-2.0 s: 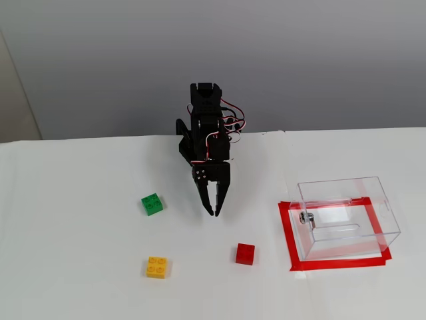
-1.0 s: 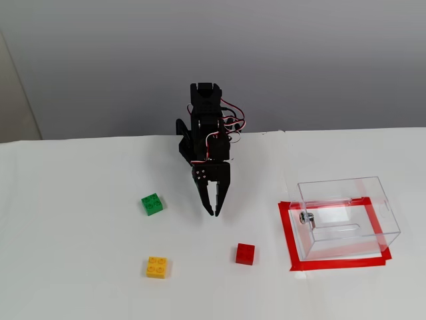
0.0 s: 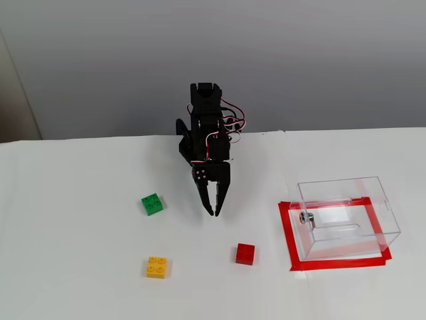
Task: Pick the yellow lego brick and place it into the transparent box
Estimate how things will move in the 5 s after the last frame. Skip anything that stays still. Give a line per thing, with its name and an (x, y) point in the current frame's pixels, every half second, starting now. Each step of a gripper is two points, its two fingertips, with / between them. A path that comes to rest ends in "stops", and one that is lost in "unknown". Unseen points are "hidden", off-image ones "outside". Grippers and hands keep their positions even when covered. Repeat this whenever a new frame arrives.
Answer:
black robot gripper: (212, 215)/(216, 215) (212, 215)/(216, 215) (207, 212)/(211, 213) (202, 210)/(207, 211) (184, 204)/(188, 206) (161, 203)/(171, 207) (140, 205)/(155, 212) (125, 222)/(147, 230) (116, 235)/(144, 242) (115, 240)/(157, 249) (116, 246)/(161, 255)

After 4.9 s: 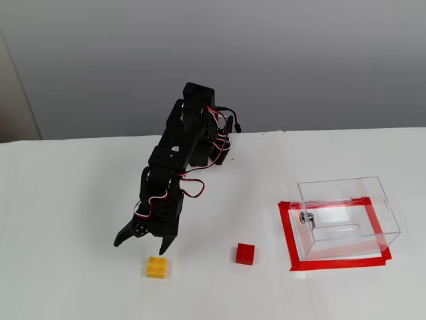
yellow lego brick: (156, 267) (156, 267) (156, 267) (156, 267) (156, 267) (156, 267) (158, 267) (158, 268) (162, 261) (187, 246) (216, 231)
black robot gripper: (116, 245)/(160, 254) (118, 250)/(162, 258) (120, 254)/(164, 262) (122, 259)/(166, 265) (124, 261)/(168, 266) (132, 264)/(169, 267) (145, 267)/(169, 267) (147, 267)/(169, 267) (150, 260)/(173, 260) (174, 247)/(197, 244) (203, 233)/(226, 226)

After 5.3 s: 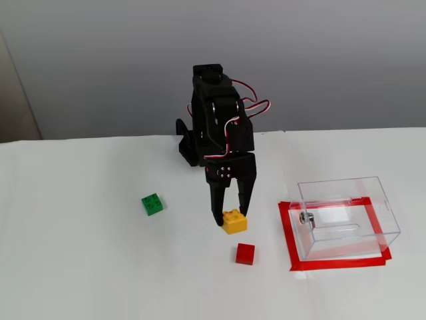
yellow lego brick: (234, 221) (279, 209) (317, 189) (343, 185) (351, 186) (349, 193) (331, 229) (338, 237) stops
black robot gripper: (220, 225)/(244, 215) (267, 215)/(284, 200) (308, 197)/(318, 180) (336, 194)/(343, 176) (344, 194)/(350, 176) (347, 195)/(353, 176) (343, 201)/(352, 179) (343, 201)/(352, 179) (328, 202)/(336, 187) (313, 202)/(320, 195) (275, 207)/(283, 204)

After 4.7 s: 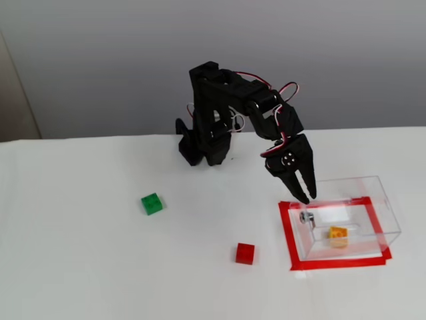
black robot gripper: (307, 203)/(313, 198) (253, 210)/(262, 207) (218, 203)/(228, 202) (212, 201)/(221, 200) (214, 208)/(223, 207) (216, 214)/(225, 213) stops

